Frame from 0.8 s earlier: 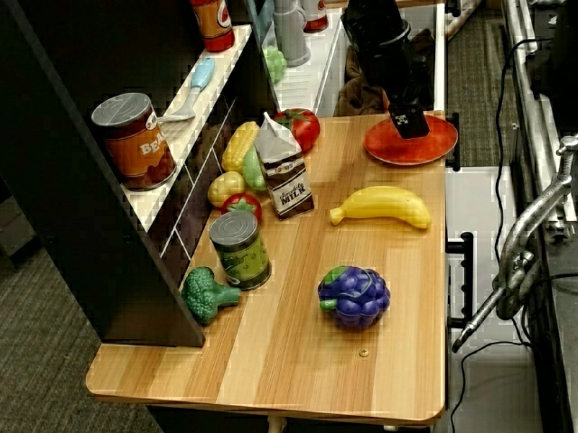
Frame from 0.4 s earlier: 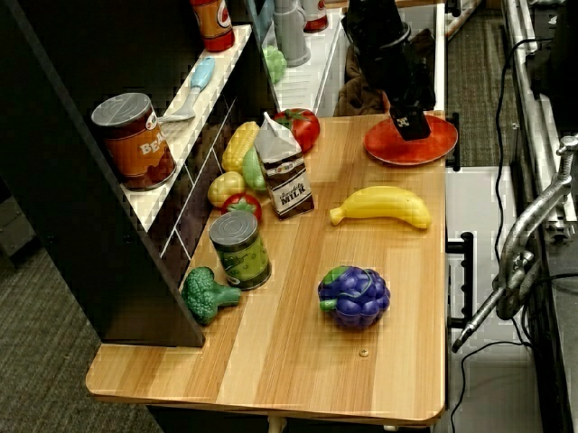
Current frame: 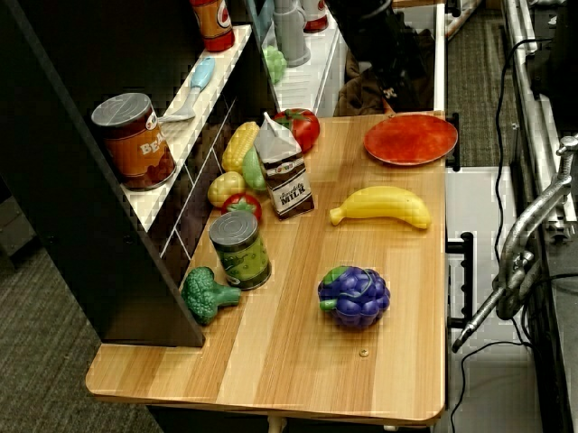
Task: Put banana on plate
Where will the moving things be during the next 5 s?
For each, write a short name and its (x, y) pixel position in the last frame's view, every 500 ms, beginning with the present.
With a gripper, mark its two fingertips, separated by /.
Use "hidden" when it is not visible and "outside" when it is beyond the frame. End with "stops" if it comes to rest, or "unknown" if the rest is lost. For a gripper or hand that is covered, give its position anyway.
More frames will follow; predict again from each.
yellow banana: (380, 206) (380, 206) (380, 206) (380, 206) (381, 203) (381, 200) (382, 188) (384, 162) (386, 137) (396, 114) (438, 95)
black robot gripper: (406, 110)/(418, 80) (391, 116)/(405, 86) (377, 122)/(393, 92) (363, 129)/(380, 97) (369, 158)/(382, 127) (380, 193)/(388, 162) (386, 204)/(392, 174) (385, 181)/(392, 151) (384, 158)/(392, 128) (391, 135)/(400, 105) (433, 115)/(439, 87)

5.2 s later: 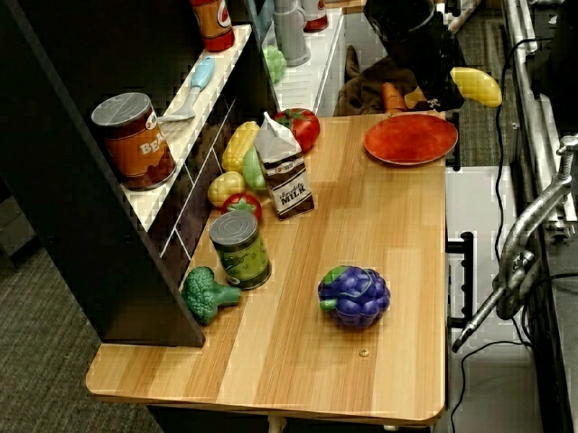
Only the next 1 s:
yellow banana: (455, 88) (430, 93) (406, 98)
black robot gripper: (450, 107)/(455, 79) (426, 112)/(433, 85) (402, 117)/(410, 90)

